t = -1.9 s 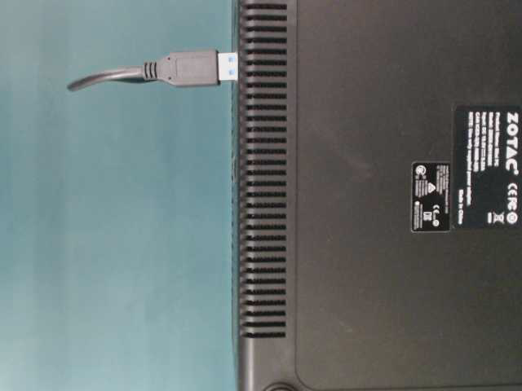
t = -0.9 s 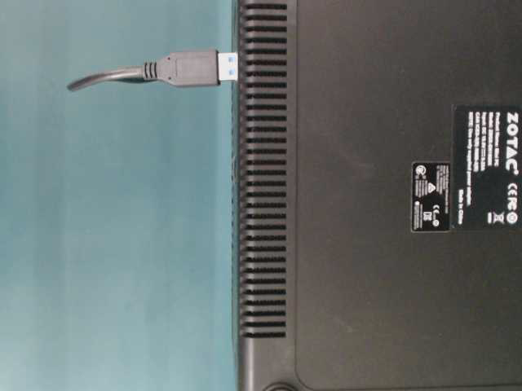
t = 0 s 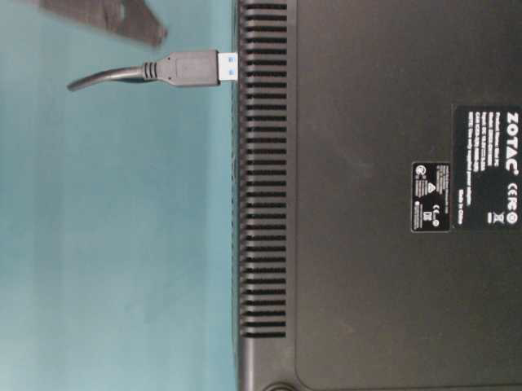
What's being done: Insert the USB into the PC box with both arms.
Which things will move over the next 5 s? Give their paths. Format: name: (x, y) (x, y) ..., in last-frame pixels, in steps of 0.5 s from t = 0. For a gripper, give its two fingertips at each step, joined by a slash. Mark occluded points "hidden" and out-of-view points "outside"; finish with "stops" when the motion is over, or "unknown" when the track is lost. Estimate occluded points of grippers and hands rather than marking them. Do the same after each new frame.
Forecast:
black USB cable plug: (193, 68) (193, 68) (191, 71) (179, 80) (149, 125) (172, 165) (187, 177) (187, 174) (198, 167) stops
black robot gripper: (158, 45)/(166, 34) (175, 63)/(186, 47) (186, 79)/(198, 59) (177, 89)/(186, 74) (149, 135)/(159, 122) (175, 172)/(184, 159) (191, 184)/(200, 170) (194, 183)/(202, 169) (210, 175)/(218, 161) (210, 175)/(218, 161) (221, 160)/(230, 147)

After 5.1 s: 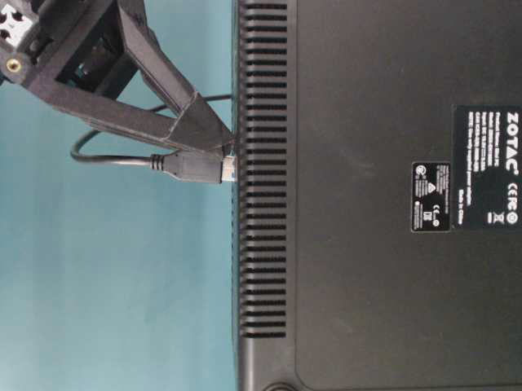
black robot gripper: (225, 155)/(234, 142) (143, 174)/(162, 160) (150, 183)/(167, 168) (158, 192)/(174, 177) (160, 190)/(174, 174) (164, 190)/(178, 174) (172, 199)/(188, 184) (175, 196)/(190, 182) (181, 195)/(195, 180) (186, 193)/(200, 179) (192, 194)/(206, 179)

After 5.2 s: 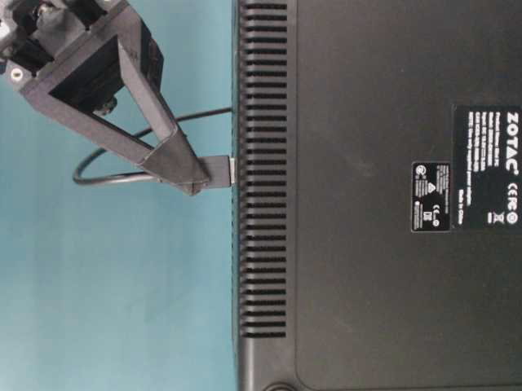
black robot gripper: (194, 194)/(209, 179) (198, 190)/(213, 176) (203, 189)/(218, 175) (207, 191)/(222, 176) (215, 185)/(228, 171) (205, 157)/(214, 143) (161, 98)/(170, 85) (154, 38)/(164, 27) outside outside outside

